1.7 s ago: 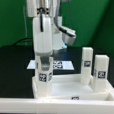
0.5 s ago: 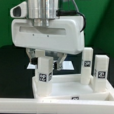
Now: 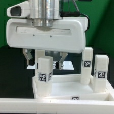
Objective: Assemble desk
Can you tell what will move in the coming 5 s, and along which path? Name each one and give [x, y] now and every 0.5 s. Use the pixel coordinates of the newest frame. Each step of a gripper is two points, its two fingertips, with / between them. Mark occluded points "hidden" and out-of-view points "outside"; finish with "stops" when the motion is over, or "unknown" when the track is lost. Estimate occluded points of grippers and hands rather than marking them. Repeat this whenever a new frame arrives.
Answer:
white desk top with attached legs: [70, 89] [70, 89] [69, 89] [70, 89] [72, 91] stops
gripper: [33, 65]/[56, 68] [37, 66]/[52, 67] [40, 66]/[49, 68] [41, 66]/[48, 68] [43, 66]/[45, 69] [46, 66]/[43, 69] [47, 65]/[41, 71] [42, 64]/[48, 70] [37, 65]/[52, 70] [35, 66]/[58, 69] [33, 66]/[58, 68]

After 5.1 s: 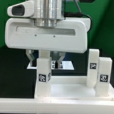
gripper: [35, 66]/[56, 68] [40, 67]/[51, 68] [39, 66]/[48, 68] [40, 66]/[45, 68] [43, 66]/[43, 68] [45, 66]/[42, 68] [45, 65]/[41, 70] [41, 64]/[50, 70] [36, 64]/[54, 69] [33, 64]/[56, 68] [36, 65]/[51, 67]

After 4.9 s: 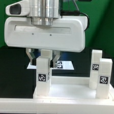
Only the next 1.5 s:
gripper: [34, 65]/[53, 67] [38, 65]/[48, 66] [36, 64]/[47, 66] [31, 64]/[52, 67]

